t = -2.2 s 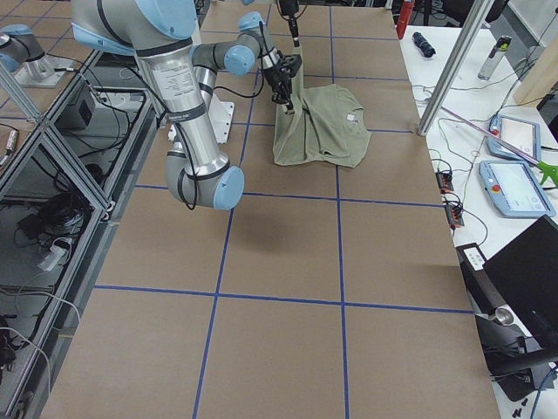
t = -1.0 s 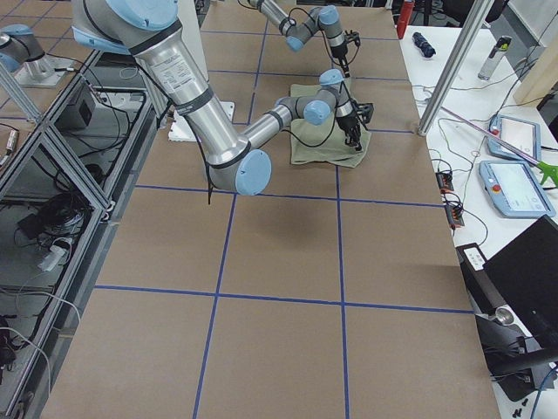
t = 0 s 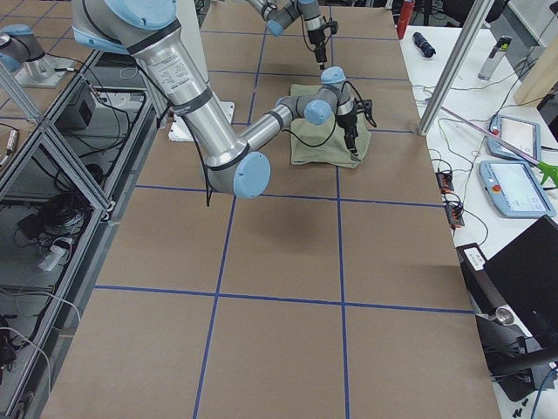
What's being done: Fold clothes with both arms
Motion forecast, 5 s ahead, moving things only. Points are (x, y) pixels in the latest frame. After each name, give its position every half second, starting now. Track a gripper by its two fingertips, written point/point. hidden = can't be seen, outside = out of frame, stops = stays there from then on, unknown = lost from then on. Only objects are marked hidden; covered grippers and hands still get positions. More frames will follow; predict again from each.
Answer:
olive green shirt: (329, 126) (329, 126) (329, 126) (329, 126) (329, 125) (331, 122) (343, 110) (351, 102) (354, 100) stops
robot's left gripper: (326, 64)/(324, 71) (301, 76)/(300, 81) (295, 85)/(295, 88) (294, 88)/(294, 90) (294, 88)/(294, 88) (313, 74)/(312, 74) (353, 63)/(353, 63) (377, 61)/(377, 61) (381, 50)/(379, 54) (374, 47)/(369, 57) (372, 46)/(367, 56)
robot's right gripper: (356, 139)/(355, 152) (355, 136)/(354, 151) (355, 136)/(354, 151) (355, 136)/(354, 151) (354, 137)/(353, 152) (354, 137)/(353, 152) (354, 137)/(353, 152) (353, 136)/(352, 151) (350, 128)/(348, 143) (351, 108)/(350, 123) (345, 115)/(344, 125)

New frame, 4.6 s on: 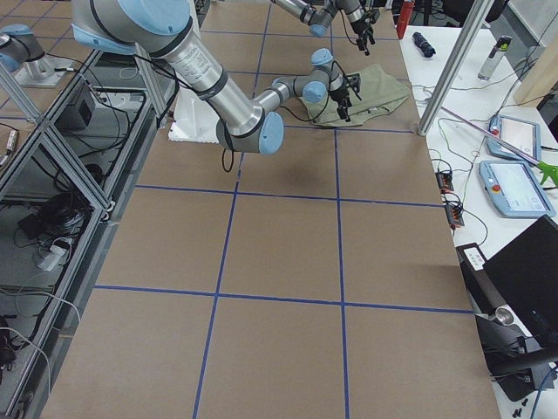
olive green shirt: (357, 98) (357, 98) (357, 98) (354, 100) (347, 105) (337, 110) (319, 119) (310, 123) stops
robot's right gripper: (350, 107)/(349, 122) (344, 118)/(343, 127) (340, 122)/(339, 129) (338, 124)/(338, 125) (331, 121)/(331, 122) (297, 127)/(297, 127) (270, 133)/(270, 134) (264, 132)/(264, 134) (272, 124)/(271, 135) (266, 122)/(270, 134) (261, 127)/(265, 135)

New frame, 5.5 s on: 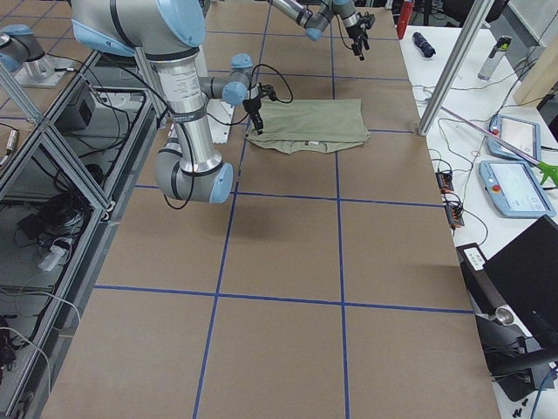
robot's right gripper: (258, 130)/(260, 134) (256, 131)/(259, 136) (258, 134)/(258, 134) (259, 139)/(259, 139) (251, 143)/(251, 144) (255, 131)/(254, 141) (286, 117)/(287, 129) (300, 126)/(303, 137) (298, 137)/(302, 148) (307, 152)/(312, 162) (320, 161)/(326, 171)

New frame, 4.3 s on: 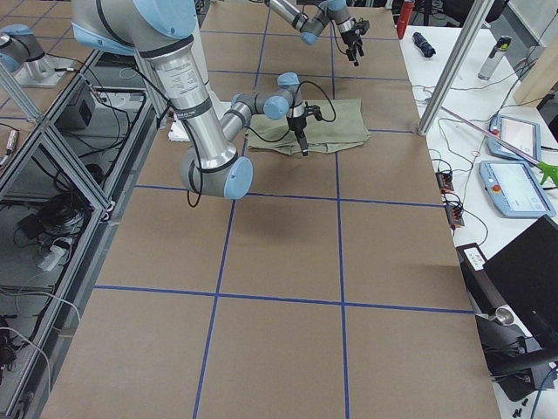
robot's left gripper: (362, 58)/(357, 67) (362, 58)/(356, 67) (362, 58)/(356, 67) (361, 58)/(356, 67) (361, 58)/(356, 67) (361, 58)/(356, 67) (361, 58)/(356, 67) (357, 60)/(353, 67) (335, 60)/(333, 64) (299, 74)/(301, 77) (273, 94)/(276, 96)
robot's right gripper: (302, 146)/(306, 157) (317, 161)/(323, 171) (324, 152)/(330, 164) (335, 132)/(340, 142) (335, 140)/(342, 149) (337, 145)/(345, 154) (349, 160)/(358, 169) (352, 153)/(360, 164) (333, 125)/(337, 141) (310, 115)/(310, 134) (303, 120)/(301, 139)

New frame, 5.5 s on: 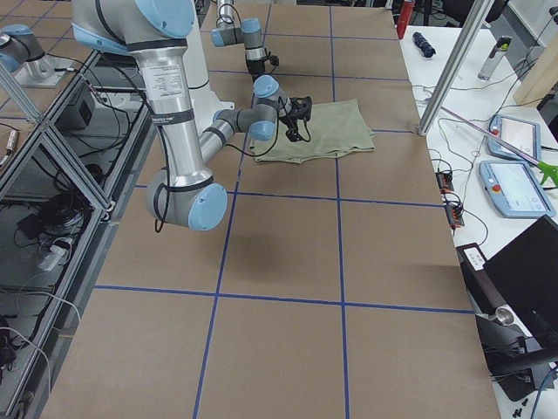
robot's left gripper: (261, 101)/(263, 104) (253, 105)/(255, 107) (253, 106)/(255, 109) (252, 109)/(254, 111) (251, 110)/(254, 112) (251, 110)/(254, 113) (251, 111)/(253, 114) (251, 111)/(253, 114) (251, 112)/(253, 115) (252, 114)/(252, 114) (256, 112)/(256, 113)
robot's right gripper: (302, 120)/(300, 140) (302, 120)/(300, 139) (302, 120)/(300, 139) (302, 120)/(300, 139) (302, 120)/(300, 140) (302, 120)/(300, 140) (302, 120)/(300, 140) (302, 120)/(300, 140) (302, 121)/(300, 140) (302, 121)/(300, 140) (288, 123)/(280, 139)

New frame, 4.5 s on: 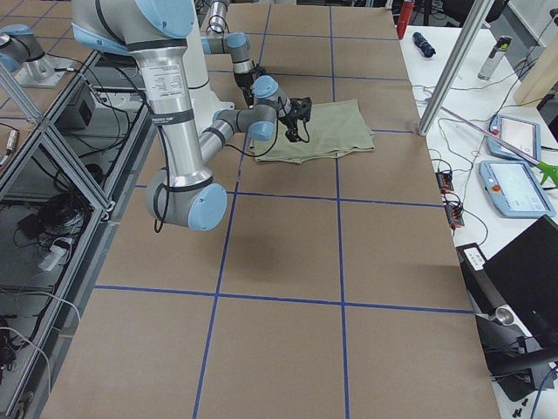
robot's left gripper: (252, 114)/(252, 114) (256, 112)/(256, 113) (256, 112)/(256, 112) (257, 112)/(257, 112) (257, 112)/(257, 112) (257, 112)/(257, 112) (256, 112)/(256, 112) (256, 112)/(256, 112) (256, 112)/(256, 112) (256, 110)/(256, 110) (266, 86)/(267, 86)
robot's right gripper: (302, 121)/(300, 140) (290, 122)/(281, 139) (266, 131)/(257, 145) (262, 134)/(253, 148) (265, 136)/(257, 149) (264, 136)/(257, 149) (264, 137)/(257, 148) (264, 137)/(259, 145) (263, 138)/(262, 139) (264, 133)/(263, 134) (265, 117)/(264, 118)

